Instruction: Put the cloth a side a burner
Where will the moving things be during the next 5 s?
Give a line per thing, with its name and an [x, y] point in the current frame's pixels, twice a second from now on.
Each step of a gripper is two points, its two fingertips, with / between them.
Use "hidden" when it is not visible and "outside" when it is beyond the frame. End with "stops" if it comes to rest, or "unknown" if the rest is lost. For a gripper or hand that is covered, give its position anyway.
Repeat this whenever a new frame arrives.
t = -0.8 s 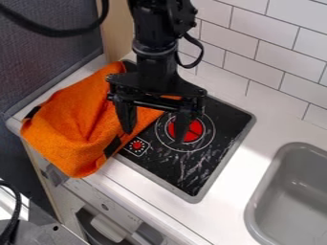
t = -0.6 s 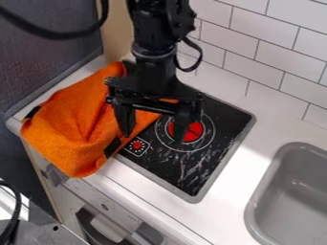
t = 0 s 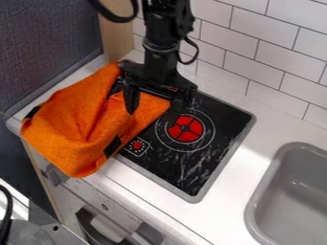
orange cloth: [90, 120] [91, 120] [91, 120] [95, 120] [97, 120] [127, 133] [156, 146] [186, 159] [193, 163] stops
black robot gripper: [131, 114]/[172, 124] [143, 109]/[179, 122] [142, 112]/[179, 121] [150, 114]/[171, 118] [154, 115]/[161, 116] [188, 130]/[196, 132] [222, 145]/[231, 147] [255, 161]/[266, 163] [249, 146]/[277, 153] [234, 121]/[280, 132] [228, 101]/[277, 108]

